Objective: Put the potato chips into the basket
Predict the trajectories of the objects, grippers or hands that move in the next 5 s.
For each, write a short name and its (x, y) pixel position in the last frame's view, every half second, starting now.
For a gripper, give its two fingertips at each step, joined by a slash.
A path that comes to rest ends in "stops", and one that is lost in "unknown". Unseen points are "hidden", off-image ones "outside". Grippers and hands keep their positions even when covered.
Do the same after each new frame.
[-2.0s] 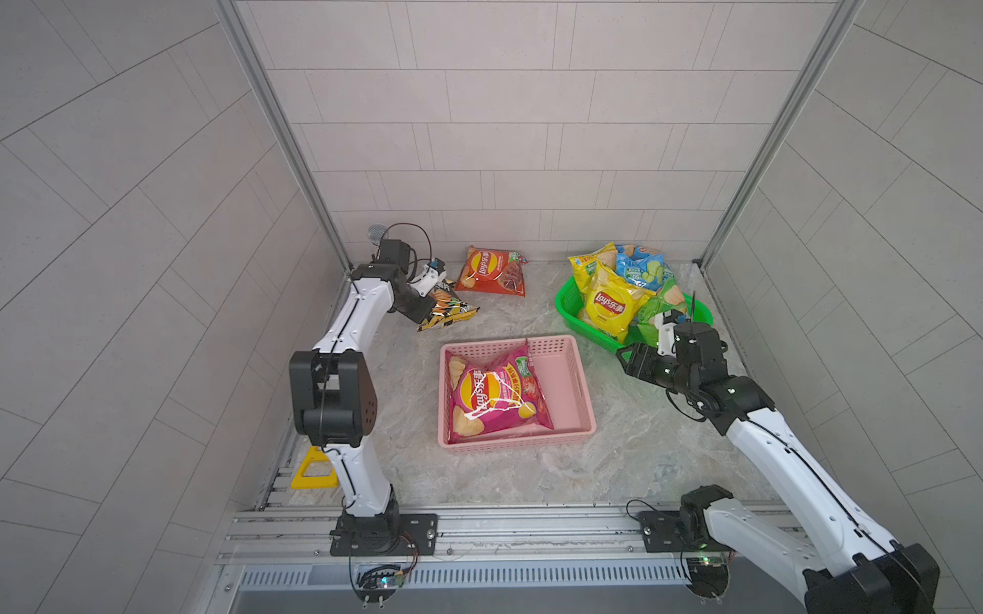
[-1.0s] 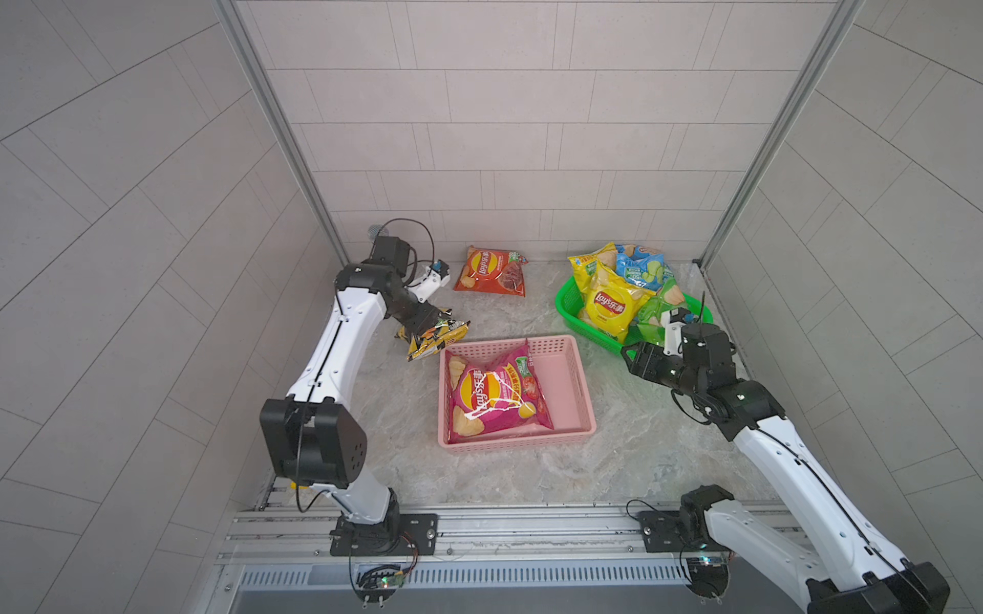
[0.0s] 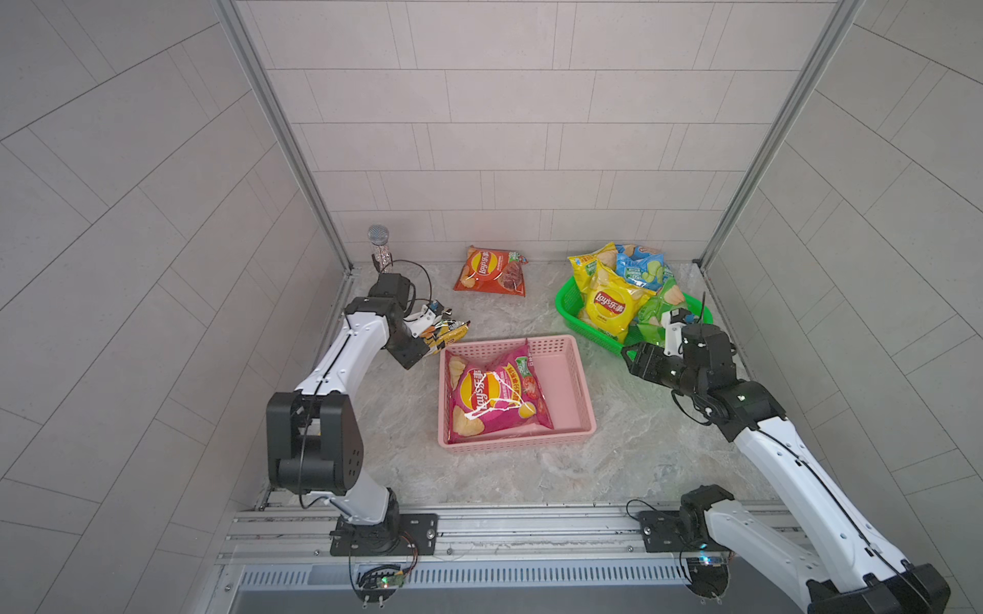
black and yellow chip bag: (435, 332) (435, 329) (436, 322) (487, 336) (538, 350) (548, 367) (553, 358) (554, 360) (553, 368) (553, 377) (555, 382)
left gripper: (415, 364)/(427, 353) (414, 354)/(424, 347) (413, 341)/(419, 336) (462, 352)/(467, 347) (511, 362)/(515, 358) (544, 378)/(548, 373) (539, 362)/(545, 361) (538, 362)/(544, 361) (532, 373)/(540, 371) (519, 381)/(529, 377) (491, 371)/(501, 359)
right gripper: (622, 348)/(625, 358) (622, 348)/(625, 358) (622, 348)/(625, 358) (626, 350)/(629, 359) (630, 352)/(633, 361) (631, 353)/(634, 362) (631, 353)/(634, 362) (633, 352)/(636, 362) (631, 352)/(634, 361) (617, 356)/(621, 364) (587, 369)/(590, 375)

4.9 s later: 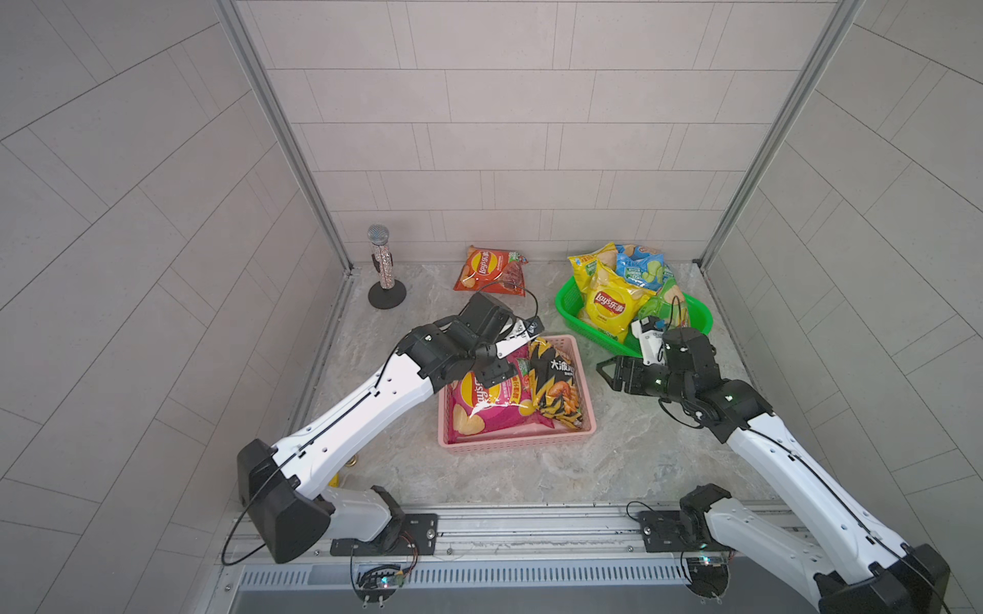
left gripper: (505, 379)/(515, 368) (473, 337)/(484, 324) (472, 306)/(482, 293) (463, 300)/(474, 287) (461, 297)/(471, 283) (464, 297)/(474, 284) (464, 293)/(471, 283) (465, 290)/(469, 284) (462, 284)/(466, 279) (459, 266)/(462, 262) (452, 265)/(454, 261)
right gripper: (596, 365)/(599, 371) (573, 359)/(574, 365) (569, 341)/(571, 349) (570, 343)/(572, 350) (568, 344)/(570, 352) (568, 345)/(570, 353) (569, 345)/(570, 353) (570, 346)/(572, 353) (572, 347)/(574, 355) (577, 349)/(579, 356) (580, 350)/(582, 358)

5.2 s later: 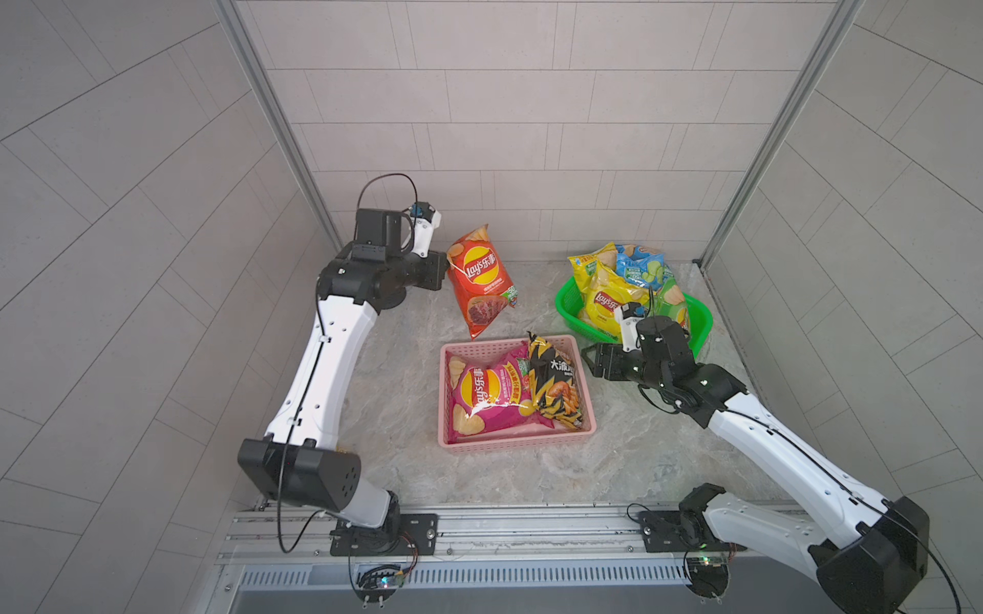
red chip bag: (481, 281) (476, 321) (475, 350) (482, 353) (480, 354) (476, 355) (476, 355) (483, 355) (488, 360) (491, 368) (493, 373)
left gripper: (448, 267)/(450, 262) (445, 312)/(445, 308) (446, 348)/(446, 343) (455, 367)/(455, 362) (459, 371)/(459, 363) (450, 363)/(451, 351) (436, 355)/(436, 344) (435, 360)/(435, 350) (436, 358)/(436, 350) (437, 357)/(437, 350) (448, 359)/(449, 353)
right gripper: (581, 350)/(582, 358) (554, 357)/(555, 370) (532, 362)/(534, 378) (520, 362)/(521, 375) (511, 360)/(511, 366) (507, 358)/(507, 363) (511, 360)/(511, 364) (519, 361)/(519, 365) (525, 370)/(525, 374) (532, 383)/(532, 388) (531, 378)/(531, 384)

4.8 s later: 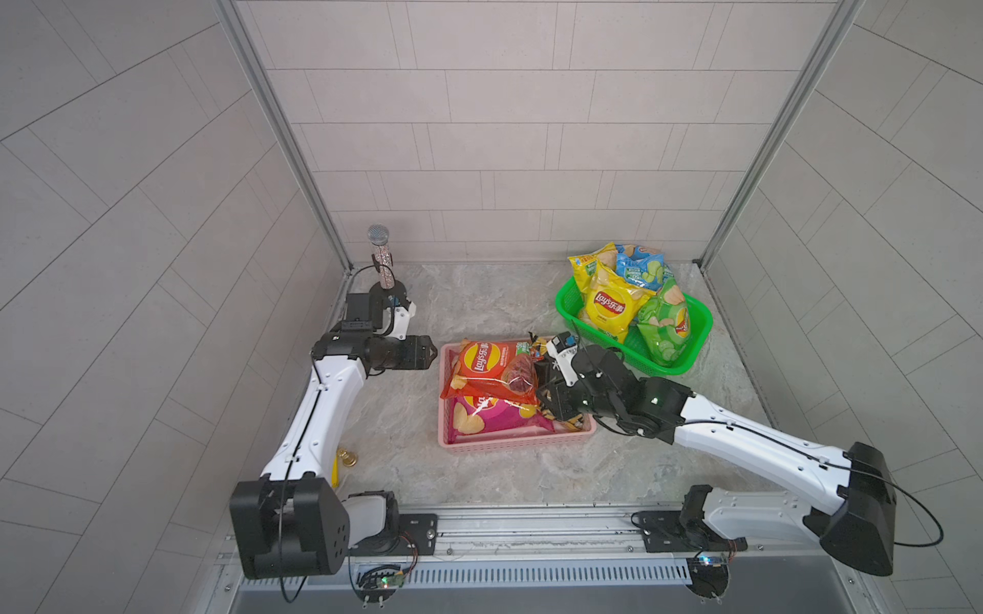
blue chip bag: (642, 261) (642, 261) (642, 261) (642, 261) (642, 261) (642, 261) (642, 261) (641, 261) (638, 261) (659, 267) (689, 274)
green basket: (633, 322) (633, 322) (633, 322) (633, 322) (633, 322) (633, 322) (633, 322) (632, 323) (630, 324) (660, 331) (690, 336)
left gripper: (438, 356)/(438, 350) (464, 364)/(466, 358) (466, 391)/(469, 385) (464, 398)/(467, 392) (464, 376)/(467, 370) (453, 363)/(455, 357) (442, 365)/(442, 360) stops
right gripper: (536, 391)/(536, 396) (522, 359)/(524, 366) (515, 364)/(517, 370) (515, 367)/(516, 373) (555, 350)/(557, 356) (637, 334)/(639, 342) (684, 355)/(686, 362) (678, 357)/(679, 363) (679, 359)/(680, 364) (701, 371)/(702, 376) (714, 384)/(715, 389)

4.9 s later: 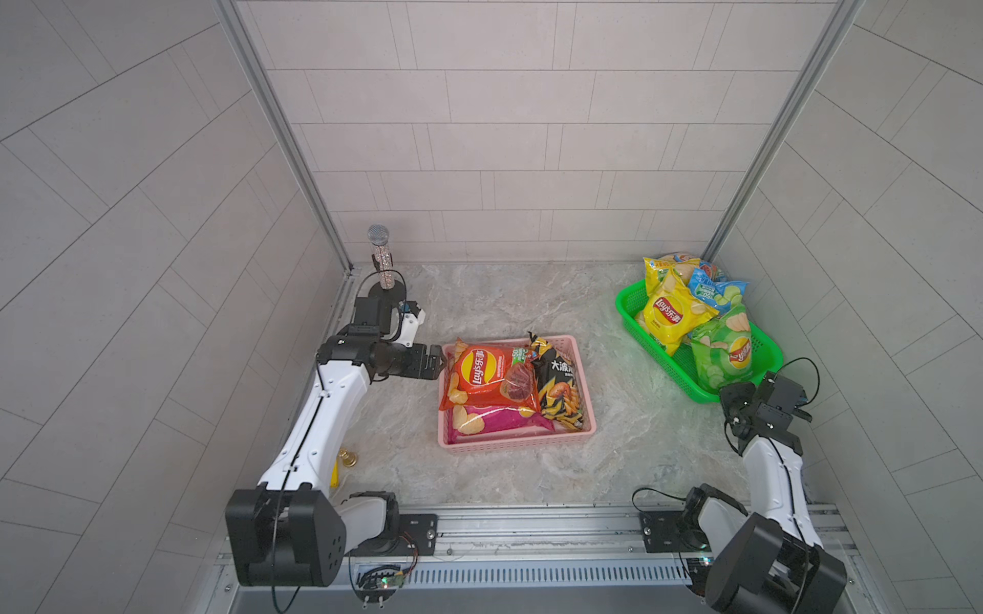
green basket: (699, 339) (654, 324) (585, 318) (579, 309) stops
right gripper: (720, 388)/(722, 393) (688, 367)/(690, 371) (641, 348)/(642, 353) (654, 320)/(654, 328) (675, 302)/(673, 310) (681, 286)/(676, 293) (683, 277)/(675, 282) stops

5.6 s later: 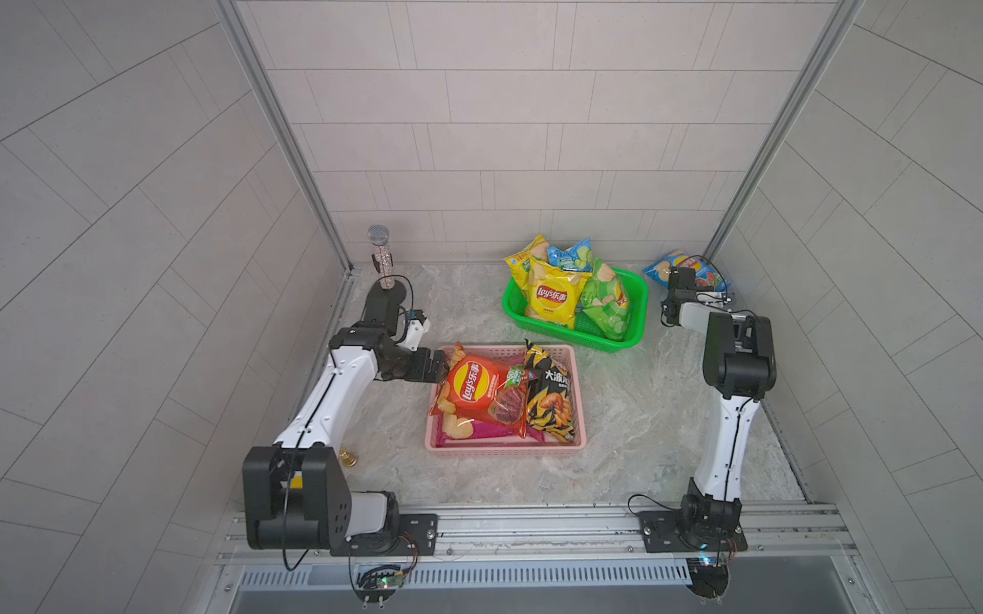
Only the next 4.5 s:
blue chip bag: (685, 273) (686, 284) (700, 294) (698, 313) (672, 342) (601, 363) (565, 371) (556, 377) (558, 380) (565, 378)
left gripper: (452, 368)/(452, 364) (451, 368)/(451, 364) (450, 368)/(450, 364) (449, 368)/(449, 364) (447, 357)/(448, 352) (458, 355)/(461, 348) (484, 362)/(487, 356) (495, 371)/(499, 364) (489, 376)/(494, 370) (480, 379)/(484, 373)
right gripper: (673, 284)/(668, 287) (672, 293)/(667, 296) (689, 297)/(685, 302) (696, 318)/(693, 322) (690, 336)/(689, 341) (638, 344)/(638, 349) (608, 347)/(608, 352) stops

